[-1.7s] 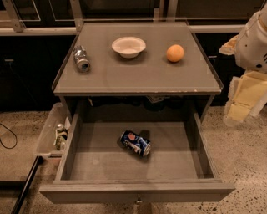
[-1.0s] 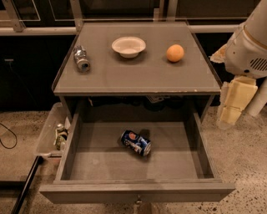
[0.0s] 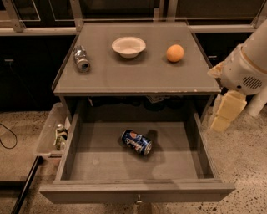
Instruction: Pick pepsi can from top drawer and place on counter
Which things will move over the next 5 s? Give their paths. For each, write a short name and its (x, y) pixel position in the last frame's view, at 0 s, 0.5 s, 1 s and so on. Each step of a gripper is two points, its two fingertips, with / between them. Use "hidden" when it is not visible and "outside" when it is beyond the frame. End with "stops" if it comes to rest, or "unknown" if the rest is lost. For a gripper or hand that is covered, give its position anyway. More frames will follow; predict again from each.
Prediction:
robot gripper: (214, 134)/(208, 73) (201, 146)/(200, 89) (192, 153)/(192, 99) (184, 158)/(185, 106) (172, 161)/(175, 113) (162, 163)/(167, 118) (159, 163)/(164, 119) (151, 164)/(159, 122) (146, 165)/(156, 122) (141, 164)/(153, 122) (136, 164)/(150, 124)

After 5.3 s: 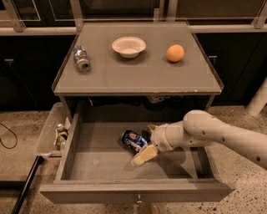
blue pepsi can: (136, 143) (136, 143) (135, 144) (137, 142) (145, 135) (153, 128) (169, 113) (168, 108) (169, 97) (171, 82) (172, 67)
robot gripper: (133, 164)/(148, 126) (131, 156)/(142, 132) (131, 152)/(139, 135) (134, 150)/(141, 133) (143, 143)/(149, 125) (151, 137)/(156, 118) (168, 124)/(174, 105) (168, 118)/(173, 99) (168, 105)/(173, 86) (170, 89)/(175, 71) (171, 73)/(176, 56)

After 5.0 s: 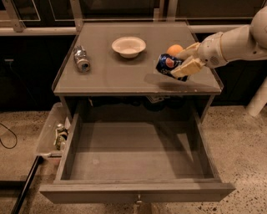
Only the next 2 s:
blue pepsi can: (172, 67) (167, 67) (166, 67) (167, 66) (169, 64)
robot gripper: (171, 73)/(176, 56) (166, 72)/(171, 56) (166, 71)/(171, 56) stops

